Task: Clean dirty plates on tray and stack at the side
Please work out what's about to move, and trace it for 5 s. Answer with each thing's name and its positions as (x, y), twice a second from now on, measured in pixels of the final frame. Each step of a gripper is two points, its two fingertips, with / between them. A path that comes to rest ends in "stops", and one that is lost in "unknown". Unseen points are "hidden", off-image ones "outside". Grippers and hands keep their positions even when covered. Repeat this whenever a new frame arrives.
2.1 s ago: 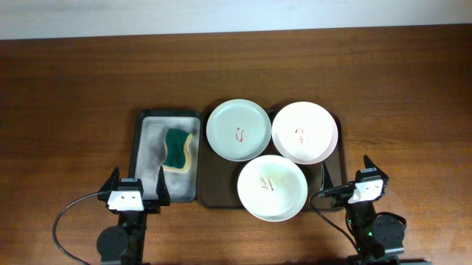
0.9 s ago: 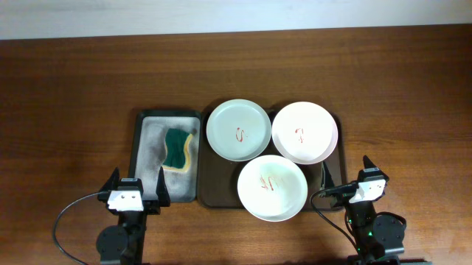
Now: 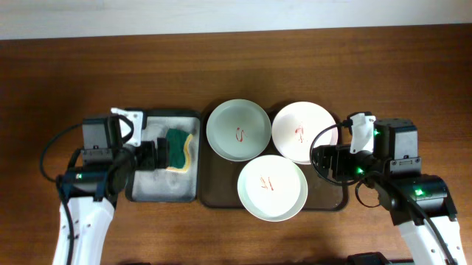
green and yellow sponge: (177, 150) (176, 153) (175, 156) (175, 160) (175, 160) (170, 129) (183, 121) (205, 131) (230, 144) (263, 165) (280, 170)
white plate: (272, 188) (272, 188) (272, 188) (272, 188) (269, 179) (268, 175) stops
pale green plate: (238, 130) (238, 130) (238, 130) (238, 130) (235, 124) (233, 121) stops
pale pink plate: (305, 132) (305, 132) (305, 132) (305, 132) (309, 129) (310, 127) stops
robot's left gripper: (130, 146)/(168, 146) (168, 150)/(190, 152) (170, 153)/(176, 153) (175, 160)/(175, 160) (175, 159)/(175, 159) (172, 141)/(172, 141) (155, 103)/(155, 103) (157, 139)/(157, 139) (243, 146)/(243, 146) (272, 167)/(272, 167) (280, 166)/(280, 166)
robot's right gripper: (313, 152)/(348, 149) (312, 152)/(348, 149) (309, 161)/(338, 159) (297, 184)/(310, 185) (300, 176)/(300, 176) stops

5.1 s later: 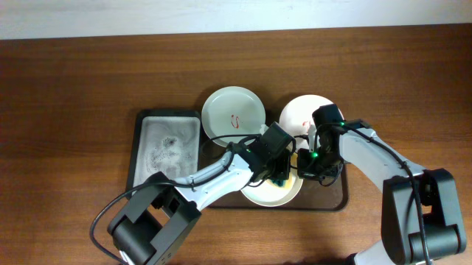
green and yellow sponge: (282, 171) (229, 152) (193, 152) (177, 160) (177, 160) (177, 160) (177, 161) (178, 161) (178, 161) (178, 154) (178, 143)
white plate: (268, 175) (266, 173) (280, 158) (294, 137) (324, 126) (396, 135) (394, 146) stops
pale green plate: (233, 117) (233, 117) (233, 117) (233, 117) (233, 117) (233, 117) (233, 117) (236, 134) (243, 175) (244, 171) (247, 165)
robot's left gripper: (282, 168)/(282, 168) (252, 153)/(252, 153) (167, 141)/(167, 141) (163, 161)/(185, 160) (167, 158)/(182, 158) (175, 158)/(175, 158) (167, 162)/(183, 161) (173, 164)/(177, 164) (172, 164)/(178, 164) (172, 164)/(178, 164) (175, 150)/(175, 150)
robot's right gripper: (301, 177)/(301, 177) (297, 176)/(304, 177) (304, 165)/(304, 165) (325, 135)/(325, 135) (327, 131)/(327, 131) (425, 162)/(425, 162) (311, 111)/(329, 114) (261, 120)/(267, 119) (267, 158)/(281, 157) (274, 166)/(274, 166) (279, 166)/(279, 166)

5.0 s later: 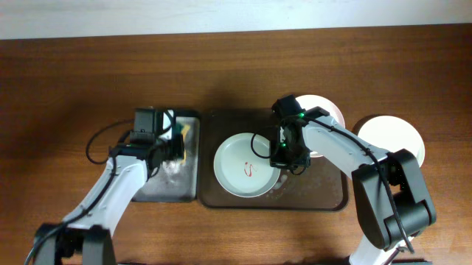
green and yellow sponge: (178, 143) (170, 116) (212, 133) (253, 155) (243, 155) (220, 156) (182, 143) (183, 149) (181, 152) (178, 154) (179, 156)
pale green plate: (247, 165) (247, 165) (247, 165) (247, 165) (245, 164) (246, 162) (261, 150) (283, 124) (287, 118) (333, 122) (392, 141)
robot's left gripper: (175, 150)/(175, 150) (164, 116)/(164, 116) (199, 132)/(199, 132) (253, 160)/(253, 160) (247, 158)/(247, 158) (220, 149)/(220, 149) (173, 149)/(182, 147) (176, 162)/(176, 162) (162, 145)/(185, 140) (177, 146)/(189, 146) (181, 149)/(181, 149)
robot's right gripper: (279, 166)/(279, 166) (279, 166)/(279, 166) (279, 167)/(279, 167) (279, 167)/(279, 167) (275, 166)/(281, 167) (273, 165)/(280, 166) (298, 139)/(298, 139) (319, 124)/(319, 124) (315, 115)/(315, 115) (378, 128)/(378, 128) (414, 149)/(423, 159)

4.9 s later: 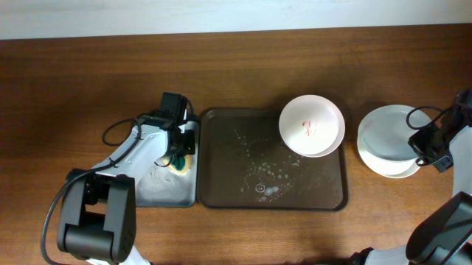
green and yellow sponge: (179, 156) (179, 156) (179, 156) (179, 156) (177, 135) (173, 96) (181, 101) (238, 141) (248, 150) (236, 148) (217, 148)
pale green plate: (395, 133) (390, 146) stops
pale pink plate: (312, 126) (311, 124) (308, 121) (288, 140) (275, 151) (270, 150) (262, 153) (251, 158) (251, 158) (250, 157) (264, 144)
robot's left gripper: (182, 149)/(182, 149) (181, 149)/(181, 149) (181, 149)/(181, 149) (181, 149)/(181, 149) (174, 134)/(174, 134) (168, 91)/(168, 91) (168, 109)/(168, 109) (243, 138)/(243, 138) (235, 151)/(235, 151) (256, 151)/(256, 151) (199, 131)/(199, 131)
robot's right gripper: (421, 154)/(421, 155) (346, 128)/(359, 134) (337, 126)/(338, 126) (299, 148)/(310, 151) (302, 153)/(302, 153) (298, 153)/(298, 153) (285, 159)/(287, 159) (282, 156)/(282, 156) (281, 156)/(282, 156) stops

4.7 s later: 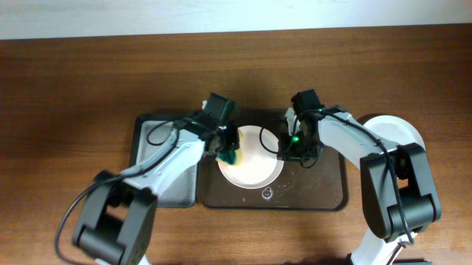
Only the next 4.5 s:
green and yellow sponge: (230, 147) (205, 148) (179, 149) (173, 149) stops
pale pink plate: (250, 157) (276, 132) (303, 108) (360, 121) (394, 141) (392, 146) stops
robot's left gripper: (231, 144)/(231, 144) (168, 140)/(168, 140) (140, 127)/(176, 121) (131, 142)/(167, 134) (119, 159)/(154, 145) (98, 191)/(141, 180) (98, 192)/(141, 181) (98, 192)/(141, 181) (109, 178)/(150, 173) (123, 166)/(163, 168)
robot's right gripper: (279, 158)/(286, 158) (312, 131)/(312, 131) (331, 101)/(331, 101) (409, 133)/(409, 133) (347, 133)/(377, 149) (345, 160)/(388, 160) (346, 145)/(391, 140) (325, 163)/(364, 157) stops

